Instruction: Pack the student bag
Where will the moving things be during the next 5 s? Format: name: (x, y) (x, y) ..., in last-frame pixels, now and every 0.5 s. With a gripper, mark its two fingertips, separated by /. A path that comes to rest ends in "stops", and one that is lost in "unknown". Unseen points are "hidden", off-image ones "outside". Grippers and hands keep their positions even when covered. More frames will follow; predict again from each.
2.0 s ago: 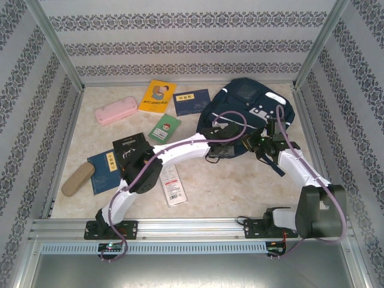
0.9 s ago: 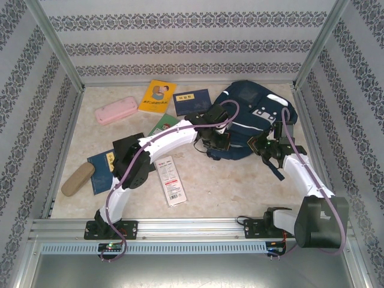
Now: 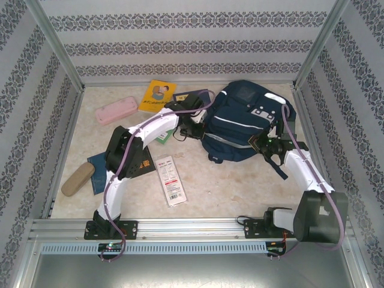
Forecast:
navy backpack: (248, 120) (237, 123) (233, 126) (233, 126) (234, 127) (244, 125) (241, 128) (236, 131) (231, 135) (240, 129) (252, 121)
dark navy book with yellow label: (192, 103) (185, 106) (182, 107) (182, 107) (182, 107) (182, 107) (182, 107) (183, 107) (183, 107) (185, 105) (188, 102)
robot's left gripper: (199, 136)/(199, 137) (222, 160)/(222, 160) (237, 170)/(237, 170) (238, 171)/(239, 171) (214, 160)/(214, 160) (201, 131)/(202, 131) (199, 125)/(199, 125) (187, 117)/(199, 119) (155, 121)/(173, 120) (133, 144)/(152, 140) (125, 155)/(143, 149)
robot's right gripper: (251, 142)/(252, 142) (262, 125)/(267, 131) (255, 147)/(263, 156) (249, 160)/(252, 163) (257, 161)/(257, 161) (249, 155)/(249, 155) (210, 160)/(210, 160) (181, 151)/(188, 152) (197, 138)/(209, 138) (200, 133)/(212, 133) (214, 120)/(228, 123)

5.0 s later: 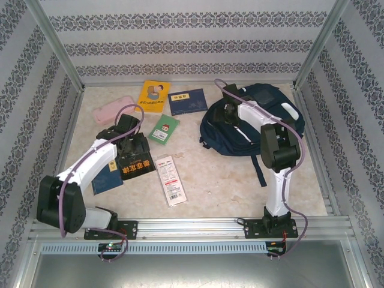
black book with orange title: (134, 156) (134, 156) (143, 153) (151, 150) (154, 148) (152, 147) (148, 145) (163, 126) (172, 107) (172, 102) (170, 100)
small green book: (164, 129) (165, 129) (169, 127) (174, 126) (176, 125) (176, 125) (176, 125) hidden (176, 125) stops
white stationery packet: (171, 181) (171, 181) (175, 180) (179, 180) stops
robot's left gripper: (125, 153)/(144, 148) (120, 160)/(134, 153) (139, 155)/(153, 149) (135, 160)/(143, 157) (141, 160)/(144, 158) (139, 160)/(143, 158) (138, 159)/(142, 158) (137, 153)/(148, 147) (153, 129)/(162, 117) (163, 120)/(167, 106) (158, 110)/(159, 103)
robot's right gripper: (217, 119)/(230, 122) (180, 127)/(195, 128) (163, 141)/(176, 141) (163, 143)/(173, 143) (160, 144)/(170, 144) (156, 141)/(164, 143) (150, 150)/(155, 152) (165, 148)/(167, 149) (178, 117)/(180, 118) (176, 110)/(177, 112) (178, 110)/(179, 112)

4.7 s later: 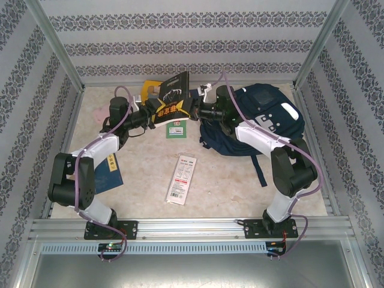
navy backpack: (252, 121) (252, 121) (252, 121) (252, 121) (252, 121) (252, 121) (243, 124) (233, 125) stops
black book with orange title: (172, 100) (170, 104) (169, 110) (169, 113) (169, 113) (168, 114) (169, 117) (189, 130) (212, 126) hidden hidden
robot's left gripper: (163, 115)/(164, 105) (158, 105)/(158, 104) (157, 112)/(158, 110) (157, 113)/(158, 111) (157, 113)/(157, 111) (156, 113)/(157, 111) (157, 116)/(158, 115) (179, 129)/(180, 128) (207, 119)/(208, 117) (205, 119)/(207, 118) (215, 115)/(217, 114)
robot's right gripper: (177, 107)/(178, 109) (178, 113)/(179, 115) (198, 118)/(207, 120) (220, 131)/(229, 129) (227, 127)/(237, 126) (226, 133)/(232, 132) (223, 126)/(223, 126) (215, 116)/(215, 116) (222, 104)/(222, 104) stops

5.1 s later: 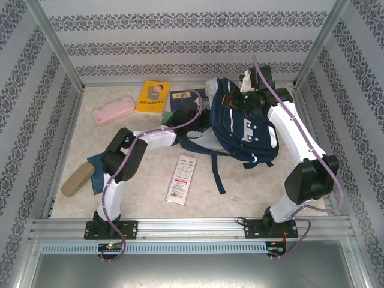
navy backpack: (233, 124) (231, 125) (230, 128) (229, 133) (229, 134) (231, 135) (233, 135) stops
blue book with yellow label: (106, 172) (106, 172) (106, 172) (106, 172) (106, 172) (121, 164) (136, 157) (137, 157) (144, 155) (149, 154) (149, 154)
robot's left gripper: (217, 118)/(218, 116) (229, 130)/(235, 127) (199, 123)/(213, 117) (138, 132)/(153, 122) (104, 163)/(117, 151) (118, 159)/(129, 149) (142, 148)/(154, 137) (115, 160)/(128, 148) (134, 165)/(145, 154) (139, 165)/(150, 154) (138, 168)/(150, 157)
robot's right gripper: (223, 103)/(224, 103) (225, 103)/(225, 104) (225, 108)/(226, 108) (213, 125)/(213, 126) (209, 129)/(210, 129) (208, 131)/(210, 132) (202, 134)/(210, 135) (171, 133)/(180, 133) (161, 150)/(169, 150) (161, 154)/(169, 153) (161, 156)/(168, 155)

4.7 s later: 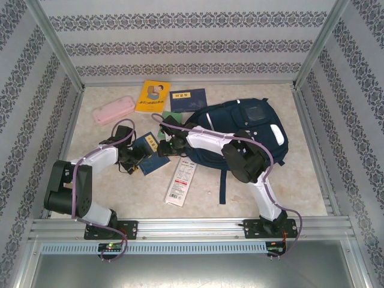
blue book with yellow label: (149, 154) (149, 154) (155, 148) (152, 153) (147, 156) (146, 157) (145, 157) (147, 154) (145, 146) (142, 144) (140, 142)
robot's left gripper: (138, 168)/(149, 157) (138, 168)/(150, 157) (145, 161)/(154, 151) (148, 151)/(156, 143) (129, 159)/(138, 150) (129, 168)/(139, 159) (130, 169)/(139, 161) (138, 162)/(144, 155) (144, 148)/(150, 142) (141, 152)/(143, 151) (141, 148)/(142, 147)
robot's right gripper: (161, 154)/(169, 154) (158, 157)/(165, 157) (157, 157)/(164, 157) (154, 161)/(161, 160) (159, 153)/(167, 151) (160, 155)/(168, 154) (157, 159)/(160, 158) (160, 155)/(163, 154) (153, 161)/(156, 161) (162, 150)/(167, 150) (197, 130)/(206, 129)

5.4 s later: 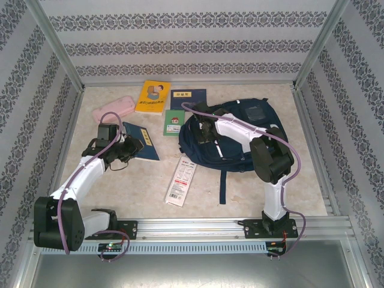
blue book with yellow label: (141, 142) (155, 132) hidden hidden hidden hidden hidden hidden hidden hidden hidden
white stationery packet: (181, 181) (181, 181) (181, 181) (181, 181) (181, 181) (181, 181) (181, 181) (181, 181) (175, 177) (168, 173) (167, 173)
robot's left gripper: (141, 148)/(142, 146) (157, 137)/(158, 136) (192, 127)/(193, 126) (233, 130)/(234, 129) (235, 136)/(249, 132) (210, 136)/(226, 134) (170, 150)/(188, 152) (165, 167)/(182, 170) (163, 168)/(180, 170) (149, 164)/(166, 162) (147, 169)/(162, 165)
robot's right gripper: (203, 140)/(206, 140) (209, 128)/(210, 128) (229, 107)/(229, 107) (233, 106)/(234, 106) (242, 107)/(242, 107) (233, 114)/(233, 115) (219, 125)/(220, 125) (216, 127)/(216, 127) (204, 134)/(209, 135) (189, 140)/(195, 140) (174, 163)/(179, 163)

